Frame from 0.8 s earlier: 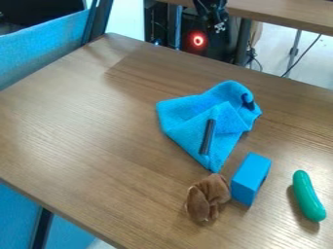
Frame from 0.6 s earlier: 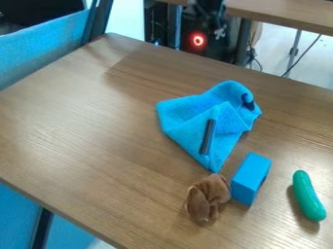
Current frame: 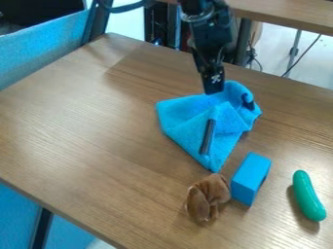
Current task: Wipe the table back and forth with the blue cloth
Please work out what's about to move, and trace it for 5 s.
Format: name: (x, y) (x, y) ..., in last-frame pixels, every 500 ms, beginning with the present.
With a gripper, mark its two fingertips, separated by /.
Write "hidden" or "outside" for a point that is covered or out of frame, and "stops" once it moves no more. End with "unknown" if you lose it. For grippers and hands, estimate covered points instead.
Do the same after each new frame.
blue cloth: (210, 122) (209, 123) (207, 129) (198, 111) (179, 85) (185, 102) (195, 128) (200, 131) (194, 107) (191, 94) (200, 114)
black robot gripper: (214, 93)/(204, 79) (202, 118)/(192, 102) (194, 134)/(184, 118) (187, 115)/(175, 100) (171, 88)/(157, 75) (176, 106)/(162, 93) (183, 131)/(170, 116) (190, 134)/(176, 118) (185, 109)/(170, 95) (185, 96)/(169, 85) (192, 115)/(177, 103)

